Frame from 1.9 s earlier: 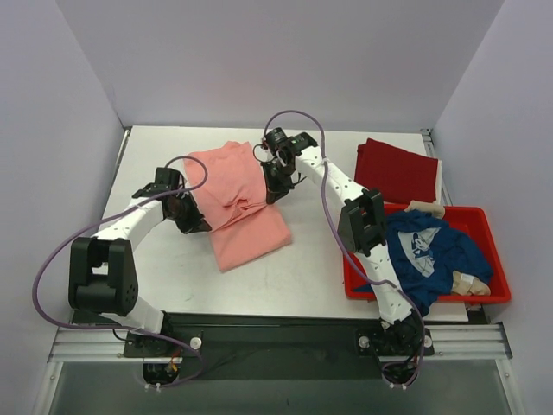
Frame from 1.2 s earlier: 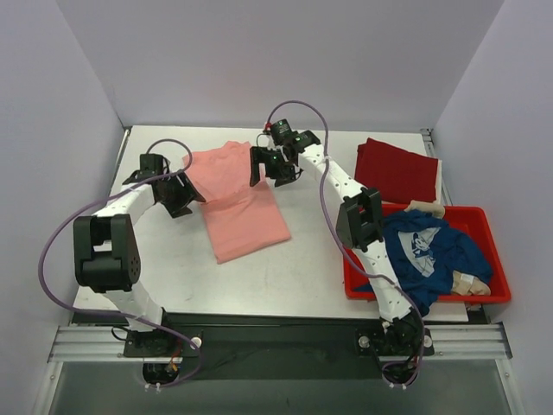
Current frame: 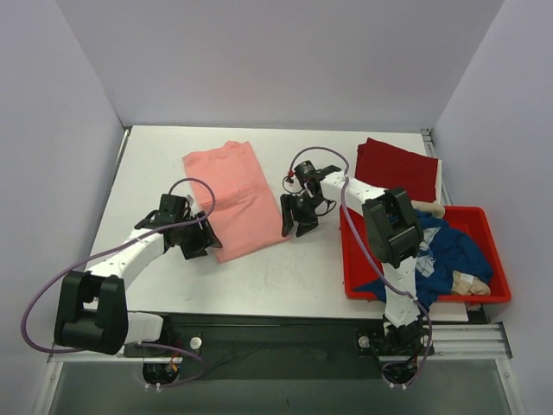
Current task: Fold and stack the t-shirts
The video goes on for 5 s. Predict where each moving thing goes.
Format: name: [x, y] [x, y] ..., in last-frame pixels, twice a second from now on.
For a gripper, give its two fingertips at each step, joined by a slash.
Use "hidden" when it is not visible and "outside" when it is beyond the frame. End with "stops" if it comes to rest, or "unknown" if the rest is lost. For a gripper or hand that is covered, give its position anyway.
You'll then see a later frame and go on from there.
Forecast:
pink t-shirt: [237, 201] [237, 201] [237, 201] [237, 201] [239, 207] [246, 226] [252, 245] [258, 247] [259, 242] [257, 238] [256, 238]
robot's left gripper: [207, 252]/[221, 245] [206, 265]/[220, 257] [209, 264]/[220, 257] [215, 259]/[216, 259] [216, 263]/[216, 263] [214, 274]/[214, 274] [208, 280]/[208, 280] [215, 260]/[215, 260] [212, 237]/[212, 237] [209, 227]/[209, 227] [208, 225]/[208, 225]
robot's right gripper: [283, 235]/[296, 235] [284, 239]/[290, 239] [283, 241]/[288, 241] [283, 241]/[287, 241] [288, 247]/[290, 247] [297, 252]/[300, 252] [307, 268]/[311, 268] [304, 230]/[307, 230] [294, 205]/[297, 205] [286, 197]/[289, 197] [283, 197]/[286, 197]

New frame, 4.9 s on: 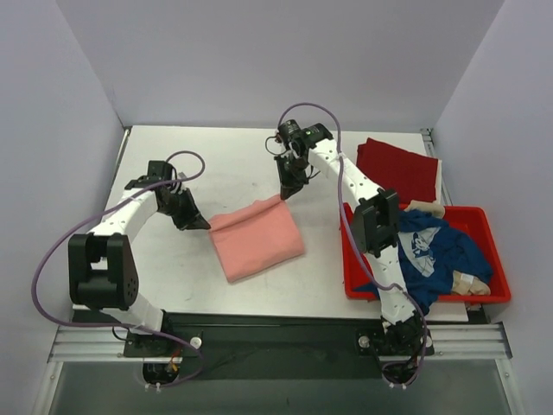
pink t-shirt: [257, 238] [253, 236] [253, 236] [253, 236] [253, 236] [253, 236] [254, 237] [254, 238] [266, 228] [299, 194] [333, 176]
robot's left gripper: [209, 226]/[209, 226] [196, 221]/[210, 213] [196, 235]/[214, 225] [204, 244]/[218, 234] [213, 242]/[221, 236] [217, 242]/[217, 242] [218, 242]/[218, 242] [220, 243]/[220, 243] [213, 241]/[224, 234] [204, 231]/[218, 222] [205, 236]/[218, 227]
robot's right gripper: [283, 197]/[286, 197] [275, 194]/[293, 193] [283, 205]/[308, 207] [286, 207]/[308, 212] [285, 217]/[307, 222] [279, 220]/[300, 224] [266, 227]/[284, 231] [266, 233]/[274, 235] [278, 227]/[281, 227] [316, 188]/[319, 189] [342, 172]/[345, 173]

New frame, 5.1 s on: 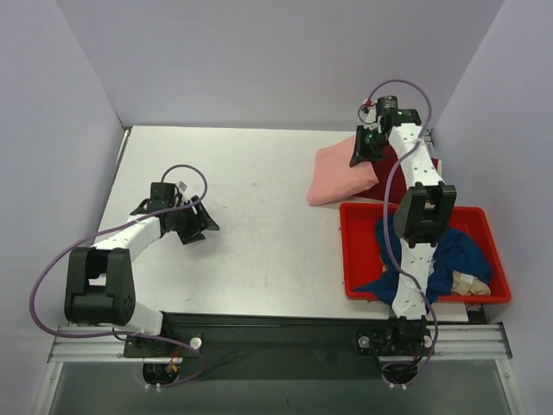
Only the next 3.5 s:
pink t-shirt: [342, 172] [361, 163] [372, 159] [379, 158] [388, 159] [394, 163] [395, 168] [395, 168]
robot's left gripper: [205, 236]/[218, 227] [204, 237]/[218, 228] [204, 237]/[218, 227] [204, 236]/[217, 227] [203, 237]/[217, 228] [202, 239]/[216, 230] [198, 234]/[213, 225] [190, 223]/[206, 215]
robot's right gripper: [351, 165]/[355, 166] [370, 153]/[374, 154] [383, 151]/[388, 152] [393, 151]/[397, 153] [404, 154]/[408, 155] [412, 163]/[417, 164] [414, 171]/[445, 177] [374, 162]/[408, 167]

